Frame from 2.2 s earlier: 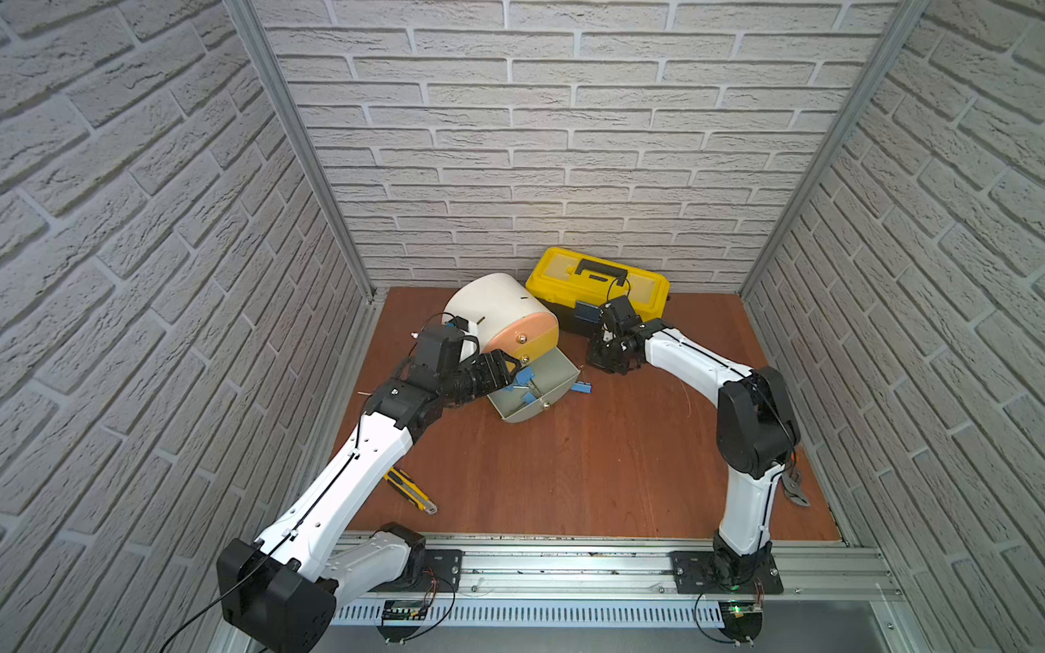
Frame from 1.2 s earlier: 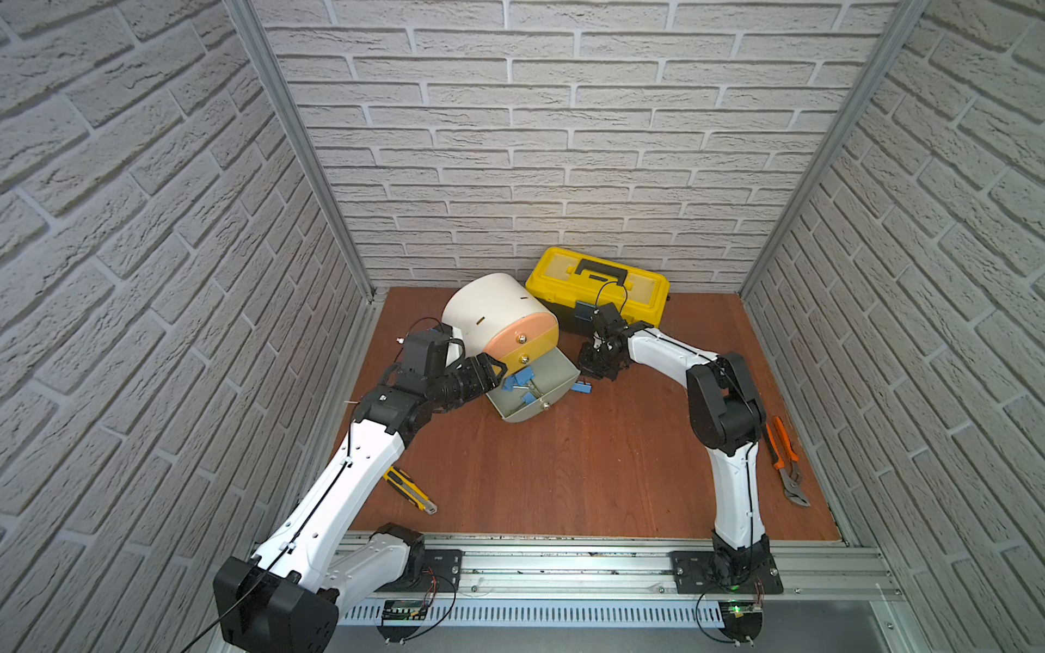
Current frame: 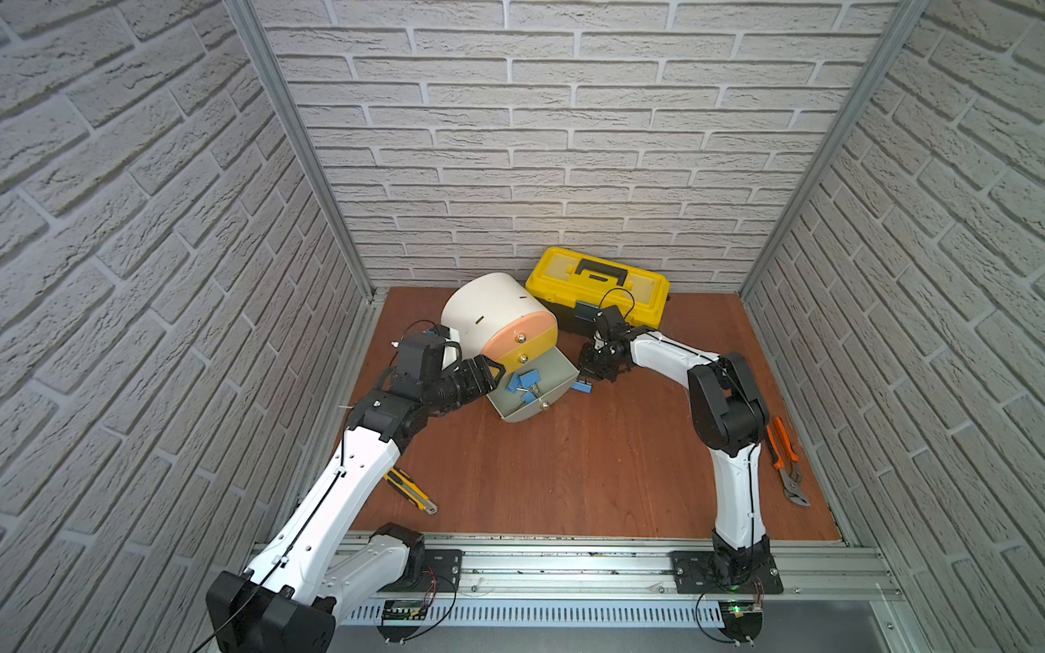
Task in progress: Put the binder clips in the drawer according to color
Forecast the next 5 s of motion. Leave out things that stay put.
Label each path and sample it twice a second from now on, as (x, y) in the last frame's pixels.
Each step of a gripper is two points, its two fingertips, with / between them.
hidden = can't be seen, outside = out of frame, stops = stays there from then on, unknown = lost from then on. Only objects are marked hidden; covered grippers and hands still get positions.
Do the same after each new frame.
blue binder clip: (581, 387) (581, 387) (581, 387) (581, 387) (581, 388) (580, 389) (580, 389) (588, 402) (605, 425) (619, 442) (619, 442)
robot's left gripper: (479, 383)/(504, 370) (479, 386)/(503, 373) (479, 388)/(503, 374) (479, 390)/(503, 377) (479, 391)/(504, 377) (479, 390)/(503, 376) (478, 390)/(502, 376) (478, 390)/(502, 376) (485, 389)/(511, 377) (501, 396)/(529, 388) (499, 395)/(527, 386)
robot's right gripper: (579, 372)/(581, 373) (583, 369)/(583, 369) (584, 360)/(584, 360) (587, 363)/(587, 363) (587, 370)/(588, 370) (588, 369)/(589, 369) (583, 377)/(583, 377) (589, 390)/(590, 390) (618, 430)/(618, 431) (629, 424)/(630, 424) (638, 439)/(638, 439)

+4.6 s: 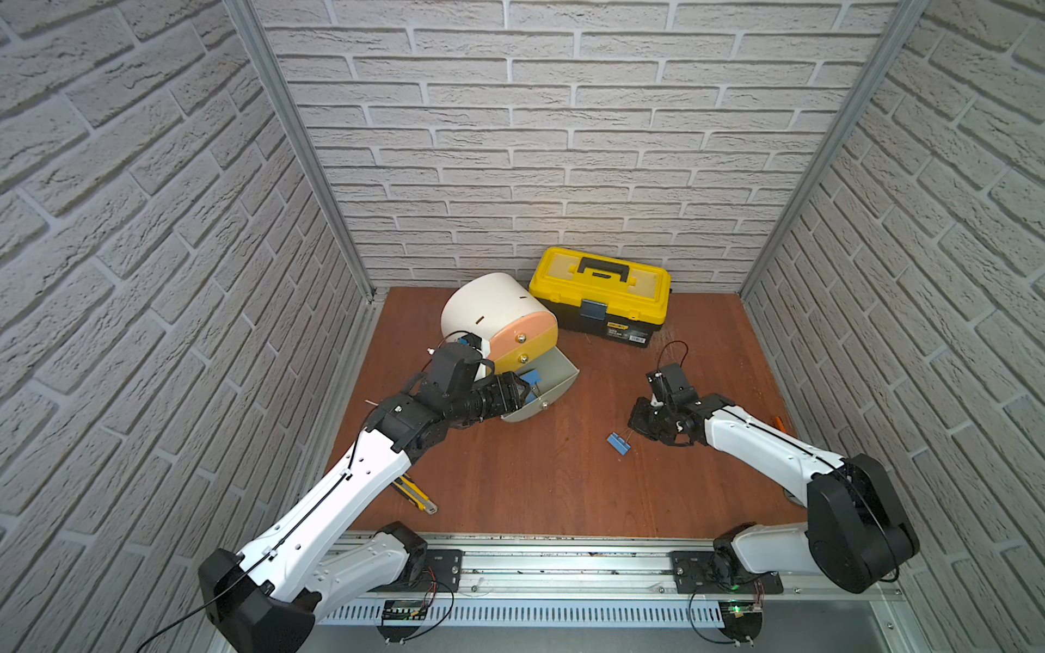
robot's right gripper: (632, 425)/(633, 425) (638, 441)/(638, 441) (628, 428)/(628, 428) (612, 414)/(612, 415) (613, 410)/(620, 413) (610, 432)/(641, 433) (608, 448)/(636, 443) (607, 443)/(631, 437) (609, 443)/(628, 438) (604, 408)/(624, 404) (568, 376)/(587, 375)

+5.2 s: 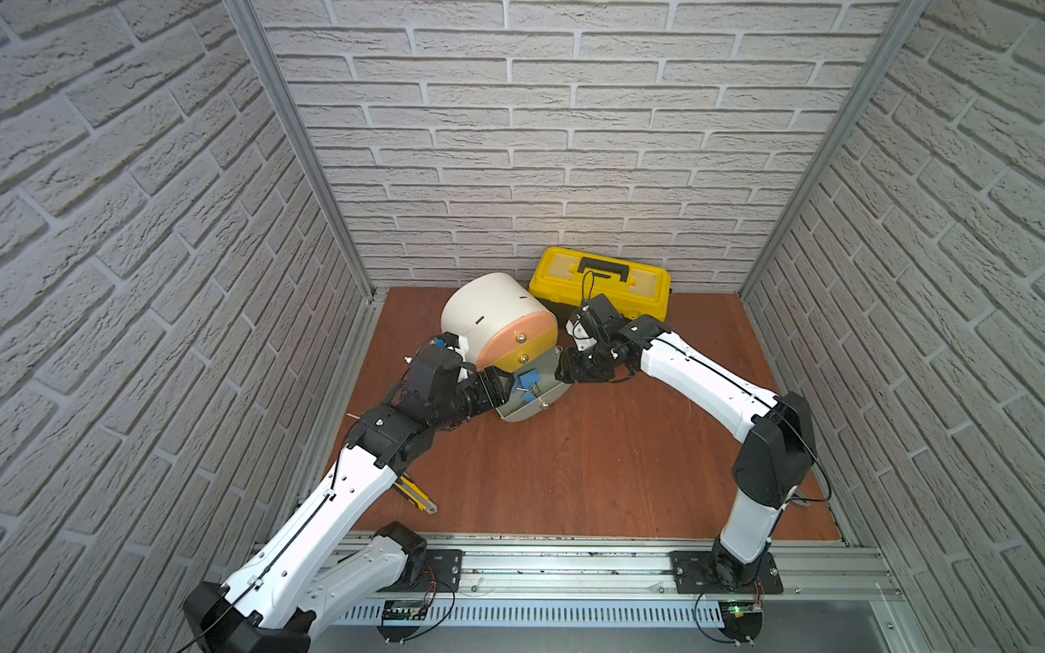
grey drawer: (534, 385) (534, 385) (534, 385) (533, 385) (533, 385) (532, 385) (529, 382) (526, 378) (523, 374) (519, 370) (515, 366)
robot's left gripper: (486, 390)/(513, 378) (479, 392)/(506, 380) (480, 393)/(506, 381) (477, 405)/(501, 392) (476, 438)/(492, 425) (476, 441)/(490, 425) (472, 439)/(487, 422) (469, 439)/(484, 422) stops
robot's right gripper: (557, 376)/(576, 376) (548, 372)/(567, 373) (542, 365)/(566, 366) (550, 379)/(564, 380) (556, 419)/(564, 421) (544, 407)/(550, 411) (540, 407)/(546, 411) (535, 397)/(540, 400) (534, 386)/(540, 390) (533, 376)/(538, 381) (532, 368)/(537, 374)

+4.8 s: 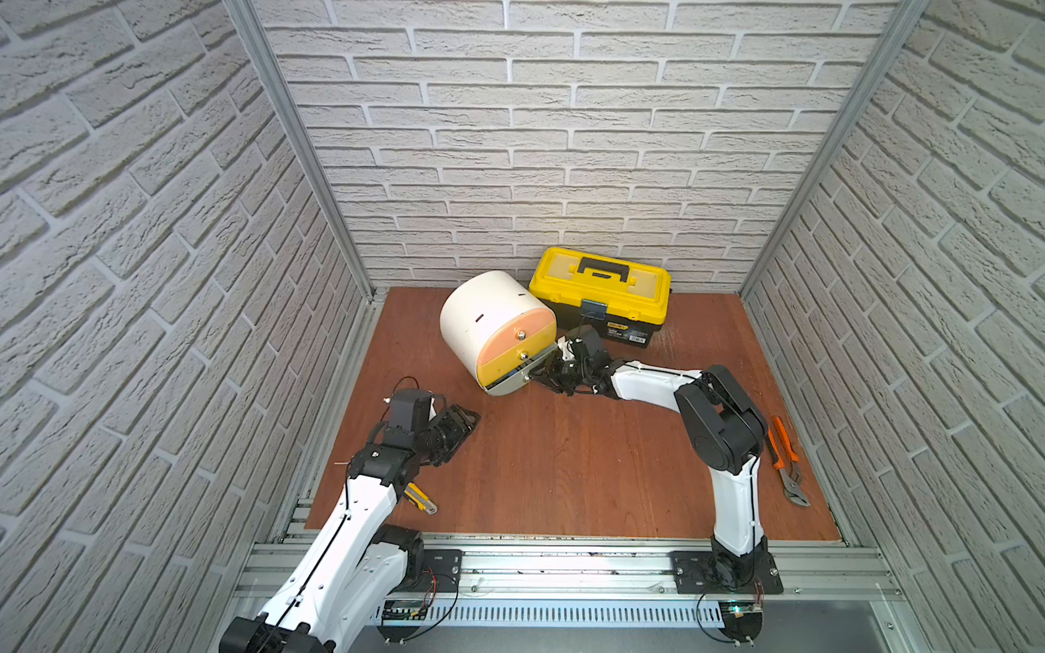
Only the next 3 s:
robot's left gripper: (464, 435)/(479, 417) (464, 435)/(478, 417) (452, 424)/(473, 402) (366, 368)/(417, 356) (351, 384)/(399, 378) (372, 402)/(412, 393) (385, 380)/(424, 376)
robot's right gripper: (531, 372)/(536, 377) (530, 364)/(537, 372) (543, 375)/(555, 385) (632, 332)/(670, 335) (669, 363)/(717, 359) (675, 381)/(717, 384) (671, 378)/(711, 380)

